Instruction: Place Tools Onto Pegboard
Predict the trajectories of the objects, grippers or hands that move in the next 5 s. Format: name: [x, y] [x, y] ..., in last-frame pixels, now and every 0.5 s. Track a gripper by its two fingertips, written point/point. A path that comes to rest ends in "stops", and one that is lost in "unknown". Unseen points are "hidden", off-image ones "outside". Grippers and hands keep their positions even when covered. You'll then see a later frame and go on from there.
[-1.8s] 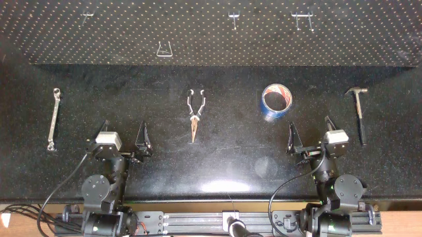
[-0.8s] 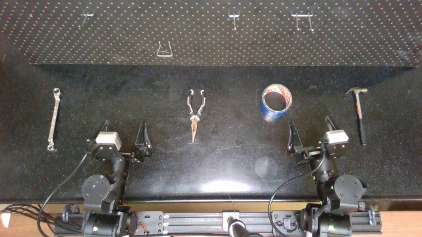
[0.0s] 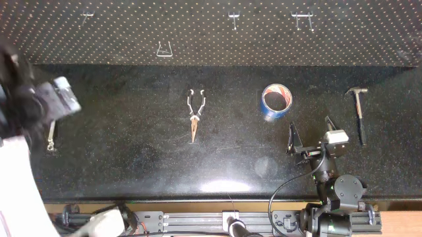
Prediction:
silver wrench: [54, 119] [54, 119] [54, 119] [55, 119] [46, 113] [70, 88] [89, 66] [89, 56] [95, 46] [100, 38] [100, 38]
left gripper: [34, 106]/[67, 102] [36, 122]/[64, 120] [44, 121]/[69, 121] [51, 118]/[60, 118] [44, 115]/[49, 115] [67, 90]/[73, 89] [86, 68]/[92, 67] [87, 63]/[94, 61] [90, 71]/[111, 68] [118, 85]/[148, 83] [178, 101]/[206, 102]

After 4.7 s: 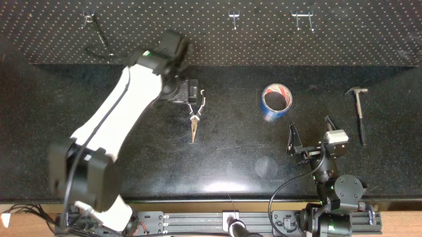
needle-nose pliers: [195, 114] [195, 114] [195, 114] [195, 114] [195, 114] [195, 114] [187, 108] hidden hidden hidden hidden
left gripper: [168, 99]/[196, 101] [184, 101]/[212, 103] [184, 99]/[214, 100] [184, 100]/[212, 101] [185, 101]/[210, 102] [187, 101]/[205, 102] [179, 94]/[197, 95] [166, 73]/[188, 72] [154, 51]/[178, 48] [140, 53]/[168, 49] [123, 91]/[155, 89]

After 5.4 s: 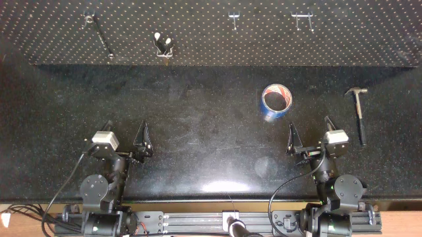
blue tape roll: [276, 101] [276, 101] [276, 101] [276, 101] [272, 101] [262, 56] [228, 30] [227, 21] [231, 28] [235, 34] [234, 31]
right gripper: [291, 122]/[327, 117] [278, 114]/[309, 110] [264, 106]/[292, 103] [250, 98]/[274, 96] [256, 103]/[262, 102] [245, 57]/[251, 55] [210, 28]/[216, 25] [208, 15]/[214, 14] [212, 23]/[219, 21] [216, 30]/[225, 28] [214, 29]/[227, 26]

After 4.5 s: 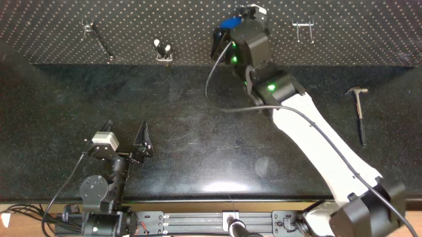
claw hammer: [359, 113] [359, 113] [359, 113] [359, 113] [359, 113] [359, 113] [357, 109] [343, 90] [329, 70] [314, 56] [297, 50]
right gripper: [216, 30]/[225, 28] [214, 29]/[227, 26] [212, 27]/[230, 24] [228, 50]/[248, 41] [309, 99]/[331, 95] [348, 117]/[371, 117] [348, 112]/[364, 112] [334, 97]/[346, 96] [319, 82]/[328, 81] [304, 71]/[311, 69] [289, 67]/[295, 65]

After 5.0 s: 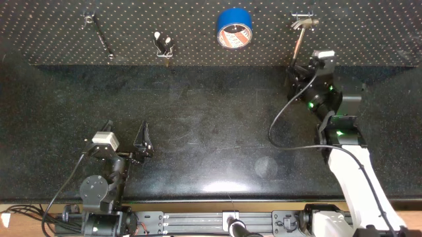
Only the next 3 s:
claw hammer: [297, 50] [297, 38] [300, 34] stops
right gripper: [289, 67]/[295, 65] [288, 57]/[303, 53] [304, 110]/[340, 111] [305, 121]/[343, 124] [304, 118]/[342, 121] stops

